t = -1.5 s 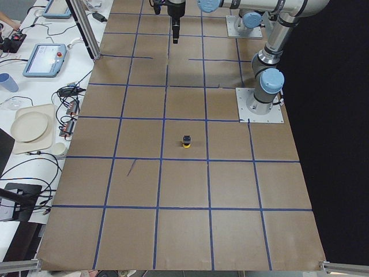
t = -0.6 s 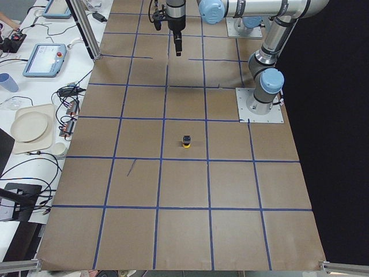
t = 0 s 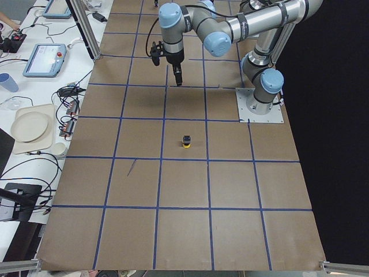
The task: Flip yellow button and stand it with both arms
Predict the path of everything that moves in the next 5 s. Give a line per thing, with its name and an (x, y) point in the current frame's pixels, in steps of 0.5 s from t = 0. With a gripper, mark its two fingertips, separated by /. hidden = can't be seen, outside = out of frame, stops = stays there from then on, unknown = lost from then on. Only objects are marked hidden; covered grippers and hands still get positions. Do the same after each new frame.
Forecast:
yellow and black push button: (186, 141) (186, 141) (186, 141) (186, 141) (186, 141) (185, 133) (184, 126) (184, 121) hidden hidden hidden
robot's left gripper: (181, 91)/(178, 77) (180, 128)/(178, 113) (186, 143)/(184, 128) (190, 147)/(189, 132) (191, 147)/(189, 133) (189, 143)/(188, 137) (185, 137)/(185, 131) (185, 102)/(185, 97) (173, 49)/(174, 43) (170, 8)/(170, 1) outside

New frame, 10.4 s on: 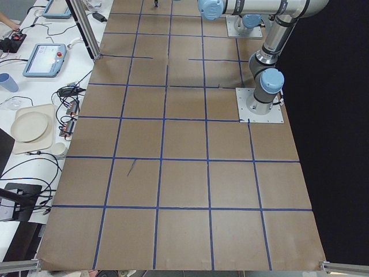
robot's left gripper: outside outside outside outside (167, 1)/outside (170, 30)/(169, 12) (174, 45)/(174, 32) (174, 49)/(175, 38) (174, 44)/(175, 32) (173, 40)/(175, 29) (173, 40)/(175, 29)
robot's right gripper: outside outside outside outside outside outside outside outside outside outside (182, 2)/(182, 0)

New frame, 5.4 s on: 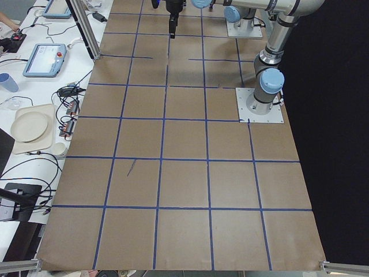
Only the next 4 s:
robot's right gripper: (182, 4)/(182, 2) (183, 5)/(183, 3) (183, 6)/(183, 4) (184, 3)/outside outside outside (182, 1)/outside outside outside

